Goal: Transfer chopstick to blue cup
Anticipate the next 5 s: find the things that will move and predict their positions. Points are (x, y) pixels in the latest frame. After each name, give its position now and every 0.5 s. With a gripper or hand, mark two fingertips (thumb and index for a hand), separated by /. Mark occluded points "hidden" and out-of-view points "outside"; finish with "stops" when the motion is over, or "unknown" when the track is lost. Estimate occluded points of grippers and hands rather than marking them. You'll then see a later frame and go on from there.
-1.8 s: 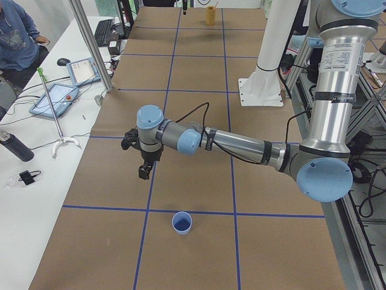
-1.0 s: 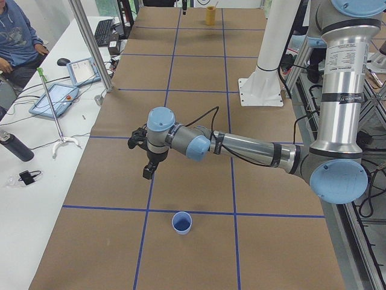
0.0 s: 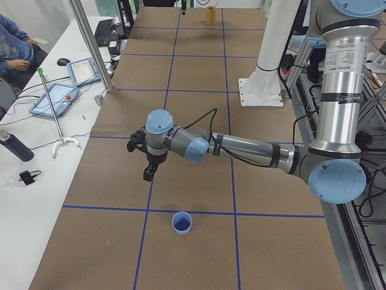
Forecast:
hand on the left: (29, 63)/(28, 68) (30, 63)/(29, 68) (26, 57)/(28, 61) (22, 51)/(27, 54) (24, 49)/(29, 52) (27, 46)/(32, 50) stops
hand on the right: (34, 41)/(38, 45) (28, 32)/(31, 38) (27, 37)/(28, 44) (25, 43)/(26, 52) (27, 42)/(28, 50) (30, 41)/(29, 48) stops
robot's left gripper: (150, 179)/(160, 163) (150, 181)/(160, 164) (152, 186)/(162, 169) (154, 199)/(164, 182) (158, 230)/(170, 210) (167, 242)/(176, 221) (170, 247)/(178, 226) (173, 248)/(180, 226) (174, 247)/(181, 226) (176, 237)/(178, 230) (172, 197)/(173, 197)

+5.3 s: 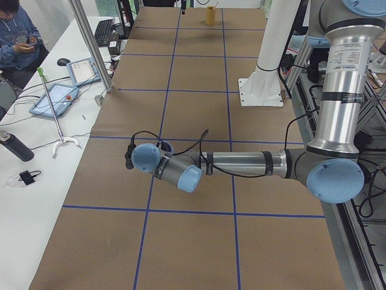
blue cup: (165, 150) hidden hidden (169, 77) (170, 79) (171, 82) stops
robot's left gripper: (162, 160)/(162, 159) (158, 113)/(158, 113) (163, 87)/(163, 87) (169, 80)/(169, 80) (170, 81)/(170, 81) (171, 84)/(171, 84) (171, 86)/(171, 85) (172, 81)/(172, 73) (170, 94)/(173, 82) (168, 105)/(171, 93) (167, 108)/(170, 96)
robot's right gripper: (184, 15)/(183, 10) (183, 15)/(183, 11) (183, 15)/(182, 10) (183, 15)/(182, 10) (183, 15)/(182, 10) (183, 15)/(182, 10) (183, 15)/(182, 11) (183, 15)/(182, 10) (185, 15)/(184, 10) (201, 12)/(200, 8) (210, 10)/(210, 6)

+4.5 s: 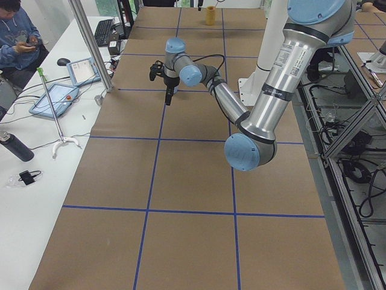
hand on the right: (30, 39)/(30, 45) (30, 39)/(30, 45) (30, 39)/(30, 45) (31, 38)/(31, 44) (32, 37)/(35, 42) (34, 36)/(38, 40) stops
robot's right gripper: (201, 11)/(201, 8) (210, 10)/(210, 6) (213, 9)/(212, 4) (215, 8)/(215, 4) (217, 8)/(217, 6) (218, 7)/(217, 5) (218, 7)/(217, 4) (218, 4)/(218, 1) stops

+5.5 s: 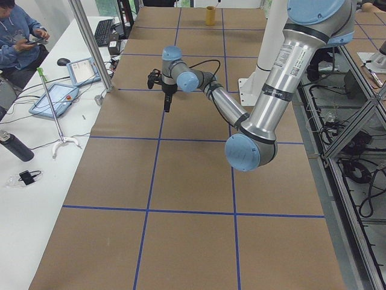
pink chopstick: (213, 11) hidden hidden hidden hidden hidden hidden (168, 37) (170, 46) (172, 54) (173, 63)
hand on the left: (27, 40)/(35, 45) (30, 42)/(36, 46) (33, 43)/(37, 48) (36, 45)/(38, 50) (38, 48)/(41, 52) (43, 47)/(46, 51) (52, 41)/(56, 45) (60, 35)/(65, 39) stops
hand on the right: (43, 34)/(46, 39) (43, 35)/(47, 39) (42, 37)/(48, 40) (45, 37)/(51, 40) (56, 35)/(60, 39) (62, 33)/(65, 38) (59, 34)/(63, 38) stops
robot's left gripper: (167, 112)/(170, 100) (167, 113)/(169, 101) (165, 115)/(167, 103) (165, 115)/(167, 103) (164, 114)/(167, 102) (165, 118)/(167, 106) (165, 123)/(168, 110) (165, 125)/(168, 112) (165, 127)/(168, 114) stops
robot's right gripper: (219, 3)/(219, 2) (217, 0)/outside outside outside outside outside (177, 15)/(177, 15) (172, 28)/(173, 28) (172, 37)/(173, 37) (175, 43)/(175, 43) (178, 49)/(178, 48)

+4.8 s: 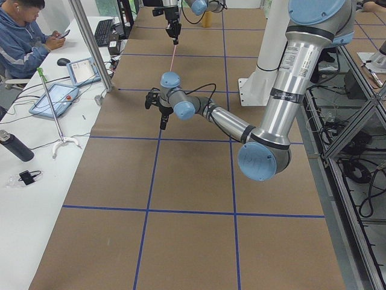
pink chopstick: (173, 59) (175, 68) (177, 77) stops
hand on the left: (60, 34)/(65, 39) (59, 34)/(65, 38) (59, 34)/(65, 38) (59, 34)/(65, 38) (59, 34)/(65, 39) (59, 34)/(65, 38) (61, 41)/(66, 44) (63, 49)/(67, 52) (65, 57)/(69, 59) stops
hand on the right: (57, 33)/(62, 37) (57, 33)/(62, 37) (57, 33)/(62, 36) (57, 33)/(62, 36) (57, 33)/(62, 36) (57, 33)/(62, 36) (58, 31)/(63, 35) (60, 30)/(65, 34) (62, 28)/(67, 33) stops
robot's left gripper: (163, 129)/(166, 116) (163, 129)/(166, 116) (163, 129)/(167, 116) (163, 130)/(167, 117) (163, 130)/(166, 117) (159, 140)/(164, 126) (157, 160)/(163, 144) (157, 173)/(164, 157) (160, 178)/(167, 161) (160, 178)/(167, 161) (159, 175)/(166, 158)
robot's right gripper: (177, 47)/(177, 46) (178, 51)/(178, 50) (173, 54)/(176, 53) (168, 51)/(172, 50) (160, 38)/(162, 36) (167, 22)/(167, 20) (184, 12)/(184, 9) (188, 10)/(187, 5) (188, 12)/(186, 6) (188, 13)/(186, 8) (189, 14)/(187, 10)

